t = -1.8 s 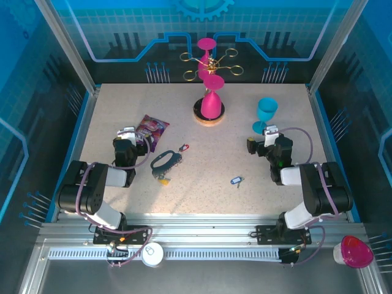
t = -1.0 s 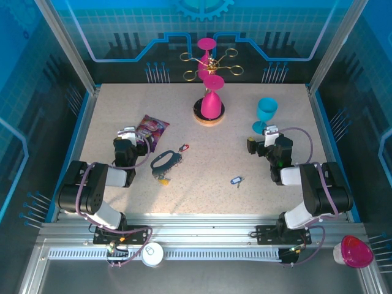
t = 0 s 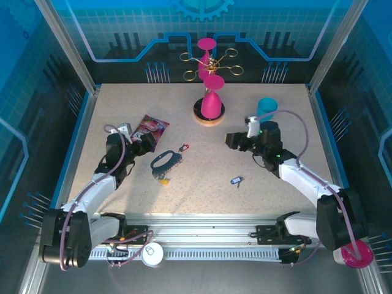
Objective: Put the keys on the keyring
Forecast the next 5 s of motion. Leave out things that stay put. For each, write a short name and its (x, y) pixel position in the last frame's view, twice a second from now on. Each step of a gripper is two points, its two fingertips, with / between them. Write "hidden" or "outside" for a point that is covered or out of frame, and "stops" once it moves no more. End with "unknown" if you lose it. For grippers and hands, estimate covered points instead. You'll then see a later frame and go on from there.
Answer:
metal keyring holder with red and yellow tags: (167, 163) (167, 163) (167, 163) (167, 163) (167, 163) (167, 163) (167, 163) (166, 163) (165, 162) (170, 161) (182, 160)
robot's left gripper: (134, 142)/(151, 136) (142, 157)/(157, 149) (136, 170)/(150, 159) (136, 173)/(150, 162) (136, 174)/(150, 163) (136, 174)/(150, 163) (138, 175)/(150, 165) (138, 174)/(150, 165) (138, 174)/(150, 164) (138, 171)/(150, 163) (148, 145)/(159, 144)
robot's right gripper: (227, 135)/(237, 134) (187, 152)/(192, 150) (177, 161)/(182, 158) (176, 161)/(180, 159) (177, 162)/(181, 160) (177, 163)/(182, 161) (178, 162)/(183, 160) (176, 162)/(180, 160) (177, 161)/(179, 160) (178, 158)/(178, 158) (184, 147)/(185, 146)

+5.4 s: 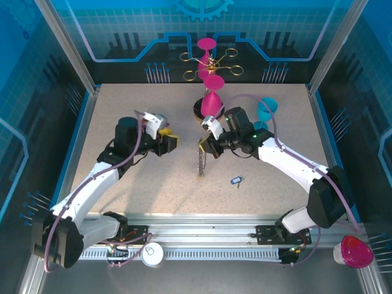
metal keyring holder with red and yellow tags: (202, 157) (199, 163) (195, 172) (194, 174) (195, 174) (195, 174) (195, 174) stops
robot's left gripper: (172, 132)/(179, 138) (187, 157)/(188, 163) (189, 160)/(191, 166) (189, 159)/(191, 168) (190, 167)/(190, 169) (190, 165)/(190, 169) (189, 166)/(190, 168) (189, 168)/(189, 168) (190, 168)/(190, 169) stops
robot's right gripper: (200, 146)/(200, 145) (197, 153)/(197, 153) (192, 162)/(192, 162) (192, 164)/(192, 164) (190, 163)/(190, 162) (192, 164)/(192, 164) (190, 166)/(190, 166) (191, 168)/(191, 166) (194, 169)/(193, 166) (194, 168)/(194, 168) (193, 170)/(193, 169)

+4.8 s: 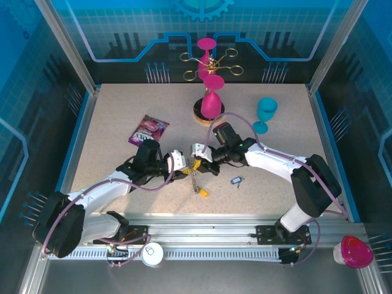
robot's right gripper: (194, 169)/(194, 168) (193, 169)/(193, 169) (202, 173)/(203, 168) (196, 171)/(197, 167) (195, 170)/(195, 170) (195, 171)/(195, 170) (193, 171)/(193, 171) (193, 174)/(193, 170) (209, 168)/(213, 162) (224, 166)/(228, 164) (238, 179)/(245, 179)

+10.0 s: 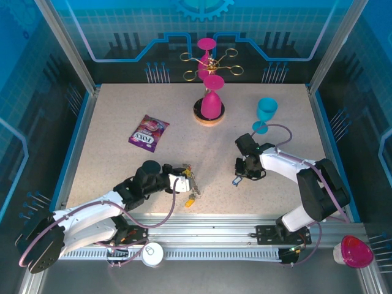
metal keyring holder with red and yellow tags: (192, 182) (192, 182) (192, 182) (193, 182) (195, 182) (195, 181) (196, 181) (196, 181) (196, 180) (196, 178) (198, 175)
key with blue tag: (237, 180) (237, 180) hidden (219, 165) (208, 170) (202, 175) (201, 175) (201, 174) stops
robot's left gripper: (190, 173)/(190, 173) (190, 173)/(190, 173) (190, 173)/(190, 173) (192, 172)/(192, 172) (195, 172)/(195, 172) (196, 173)/(196, 173) (196, 173)/(196, 173) (196, 173)/(196, 173) (197, 171)/(197, 171) (197, 169)/(197, 169) (197, 166)/(197, 166)
robot's right gripper: (241, 174)/(243, 174) (242, 175)/(242, 175) (235, 166)/(236, 166) (220, 159)/(220, 159) (207, 165)/(207, 165) (202, 174)/(202, 173) (201, 173)/(202, 172) (201, 172)/(201, 171) (201, 171)/(202, 171) (206, 167)/(210, 160) (208, 176)/(210, 167)

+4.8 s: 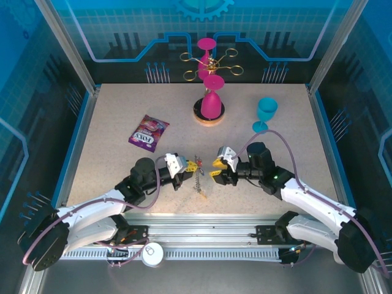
metal keyring holder with red and yellow tags: (198, 175) (198, 176) (194, 177) (202, 178) (202, 183) (201, 184) (201, 184) (201, 185) (201, 184) (200, 180) (196, 179)
robot's left gripper: (197, 166)/(197, 166) (198, 168)/(198, 168) (199, 169)/(199, 169) (201, 170)/(201, 170) (202, 175)/(202, 175) (203, 177)/(203, 177) (202, 175)/(203, 177) (202, 175)/(202, 176) (201, 175)/(201, 175) (201, 171)/(201, 171) (201, 168)/(201, 168)
robot's right gripper: (210, 173)/(213, 165) (204, 177)/(206, 170) (204, 174)/(204, 174) (205, 175)/(206, 169) (206, 177)/(207, 173) (205, 178)/(205, 174) (205, 176)/(205, 176) (204, 175)/(204, 175) (206, 177)/(207, 171) (206, 176)/(207, 175) (202, 175)/(203, 174)

